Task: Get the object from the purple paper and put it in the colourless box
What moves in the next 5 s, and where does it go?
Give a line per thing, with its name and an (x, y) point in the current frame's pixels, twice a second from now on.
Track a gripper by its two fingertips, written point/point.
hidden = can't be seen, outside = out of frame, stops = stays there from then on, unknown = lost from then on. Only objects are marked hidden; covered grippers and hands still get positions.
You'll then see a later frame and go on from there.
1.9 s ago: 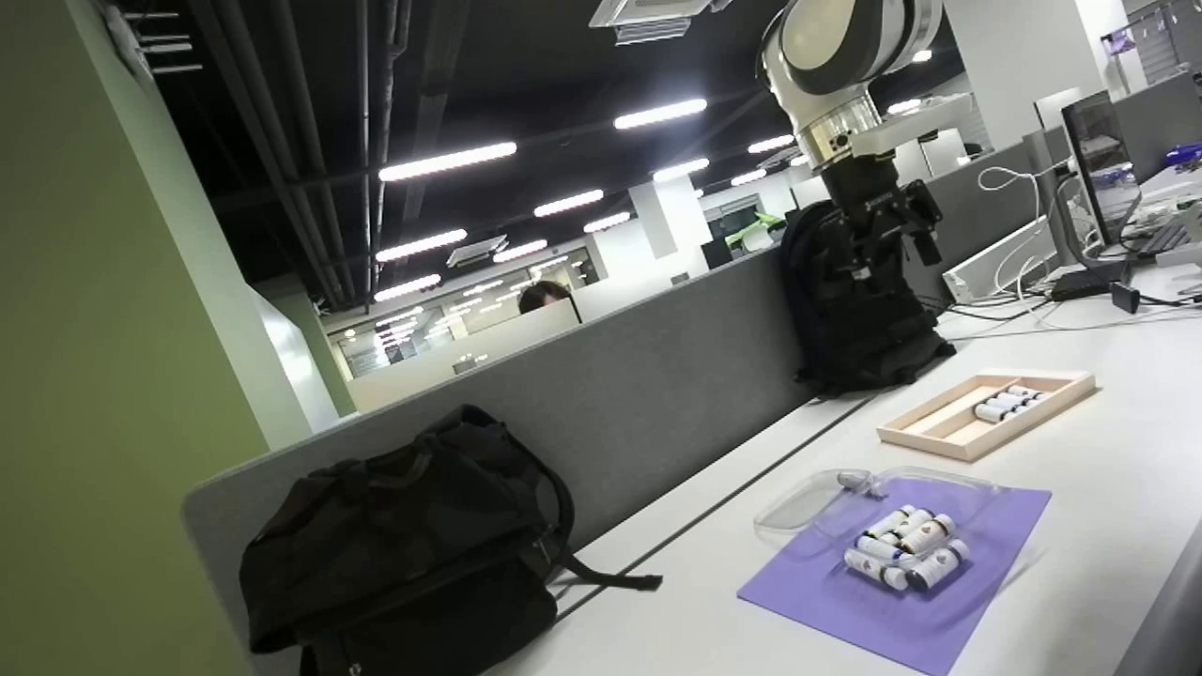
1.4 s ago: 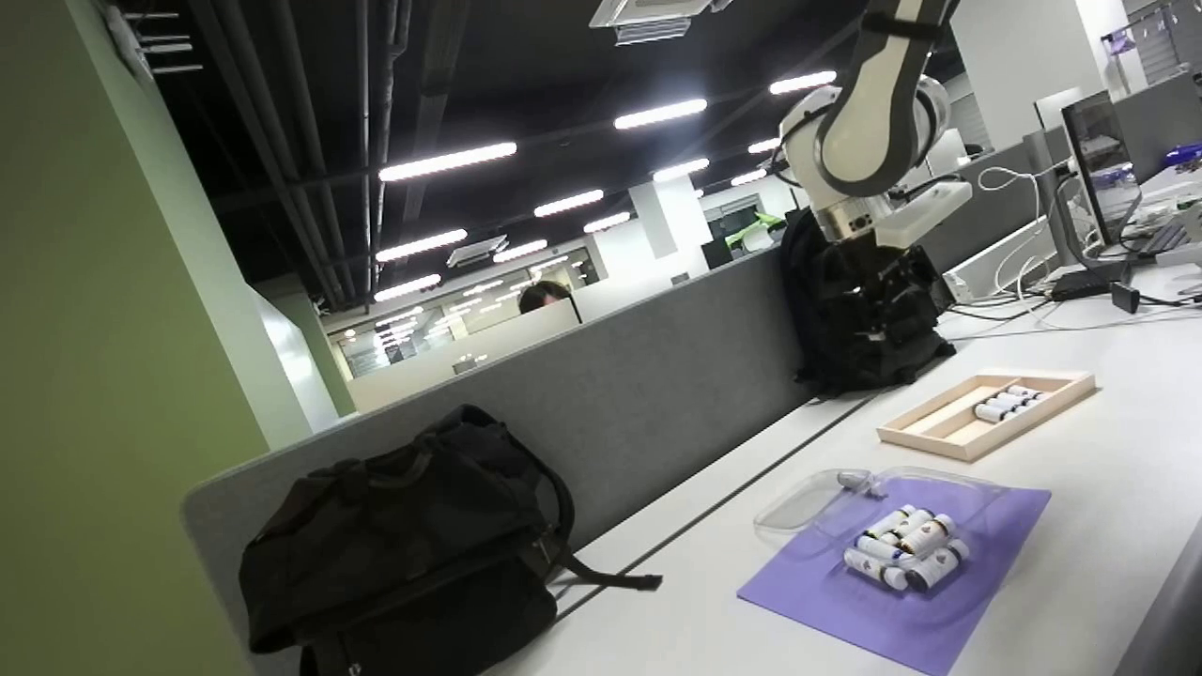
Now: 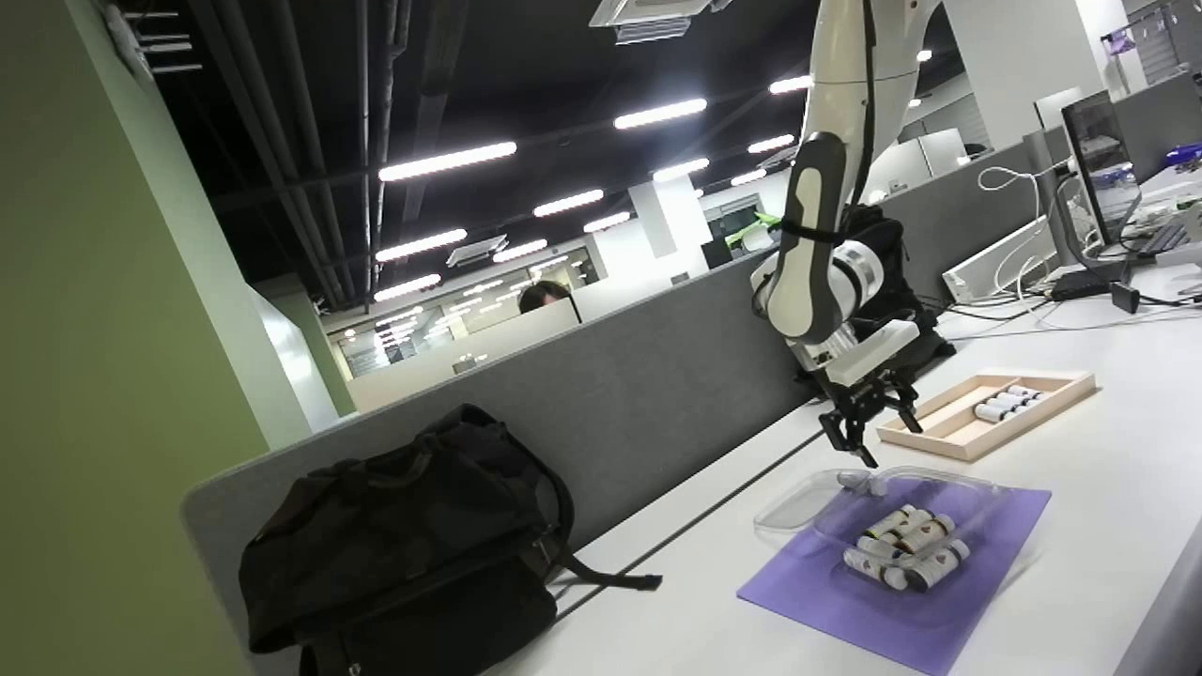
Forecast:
small white-capped bottle: (862, 483) (862, 483) (862, 483) (857, 484) (840, 489) (833, 492) stops
gripper: (913, 432)/(873, 463) (926, 423)/(886, 457) (942, 429)/(903, 466) (914, 448)/(875, 481) (891, 456)/(850, 485) (877, 452)/(836, 479) (874, 456)/(831, 481) (871, 456)/(827, 480) (871, 446)/(827, 469) (869, 444)/(824, 466) (849, 457)/(799, 475)

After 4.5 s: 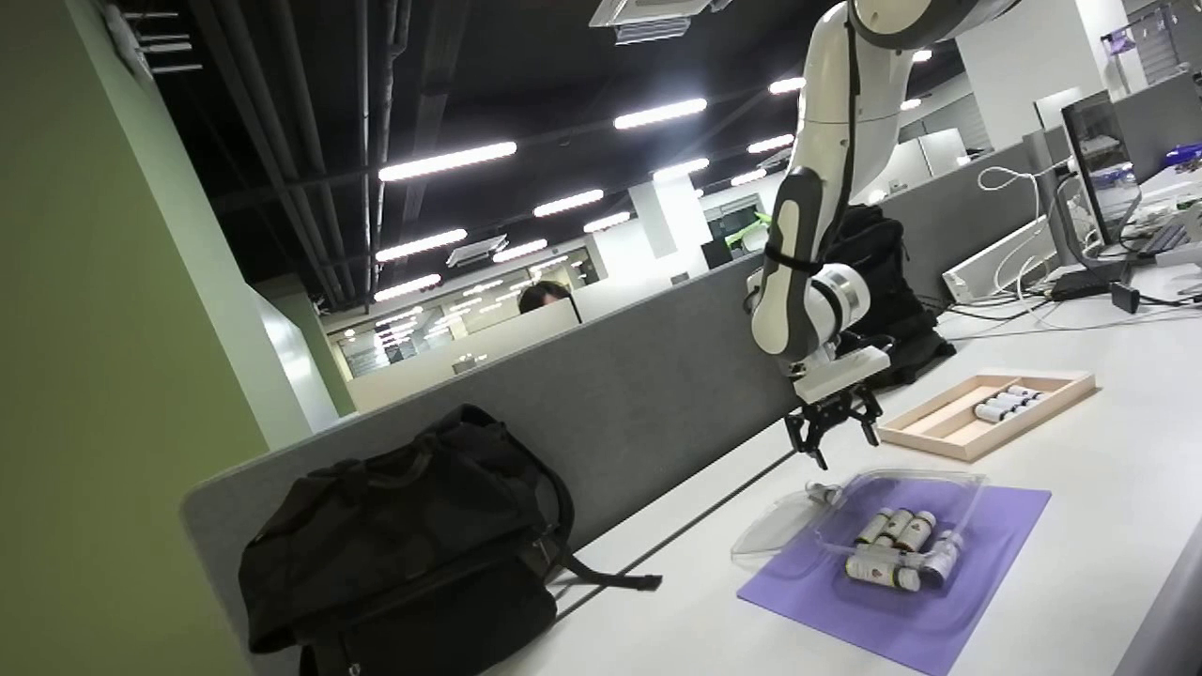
small white-capped bottle: (826, 496) (826, 496) (826, 496) (837, 491) (848, 486) (854, 489) (859, 494) (862, 500) (854, 506) (847, 511) (840, 512)
gripper: (870, 443)/(825, 465) (850, 457)/(801, 475) (849, 463)/(799, 479) (857, 470)/(806, 486) (869, 466)/(831, 484) (863, 471)/(848, 478) (881, 467)/(861, 478) (899, 458)/(857, 483) (889, 472)/(839, 497) (873, 483)/(821, 505) (857, 495)/(810, 514)

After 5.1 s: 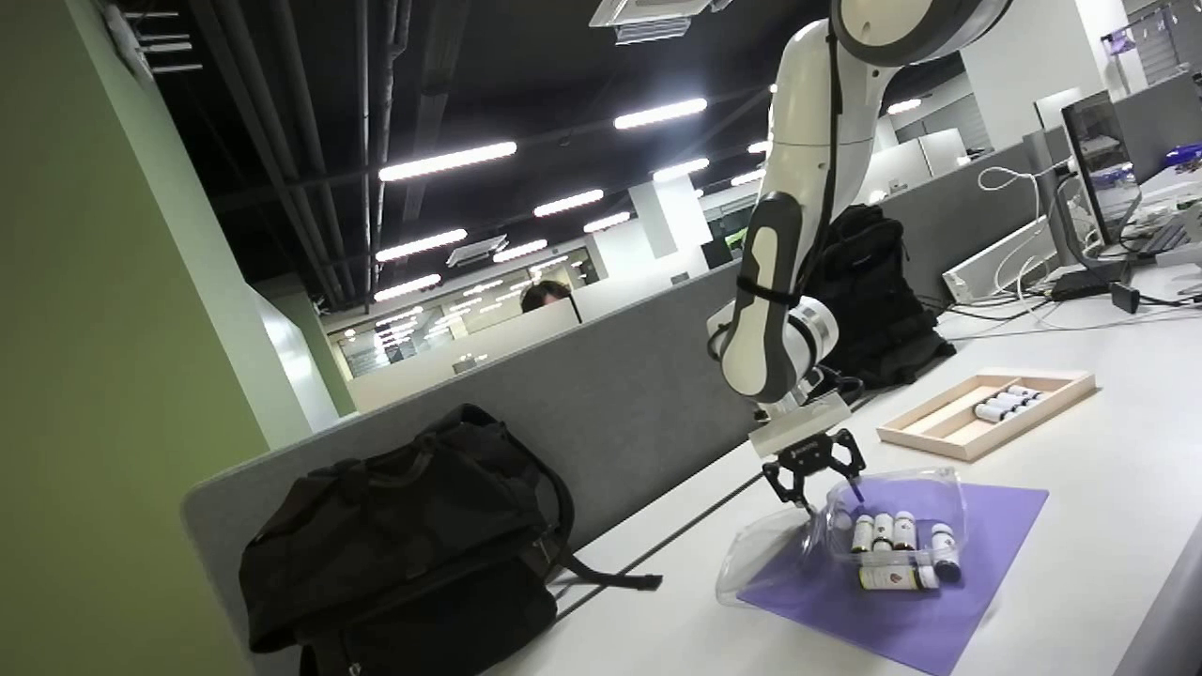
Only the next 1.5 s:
small white-capped bottle: (839, 513) (843, 504) (838, 435) (843, 445)
gripper: (857, 496)/(812, 515) (851, 492)/(830, 501) (844, 417)/(824, 427) (850, 442)/(829, 455)

